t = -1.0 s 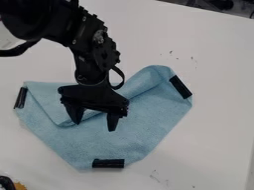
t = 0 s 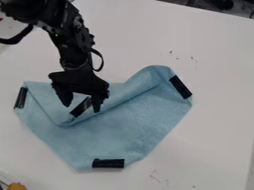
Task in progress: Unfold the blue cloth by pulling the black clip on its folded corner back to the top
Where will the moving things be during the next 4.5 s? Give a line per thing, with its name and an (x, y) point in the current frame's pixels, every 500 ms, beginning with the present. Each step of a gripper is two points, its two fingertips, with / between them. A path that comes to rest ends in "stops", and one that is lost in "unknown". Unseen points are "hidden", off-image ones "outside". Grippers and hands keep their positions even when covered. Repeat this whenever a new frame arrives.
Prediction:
blue cloth with black clips: (106, 117) (106, 117) (107, 118) (107, 115) (106, 109) (106, 105) (108, 101) stops
black robot gripper: (67, 107)/(96, 112) (71, 110)/(94, 115) (80, 118)/(87, 117) (85, 97)/(92, 96) (91, 74)/(97, 74) (96, 61)/(101, 61) (100, 53)/(105, 55) (93, 36)/(109, 46) (91, 31)/(106, 40) (99, 33)/(119, 42)

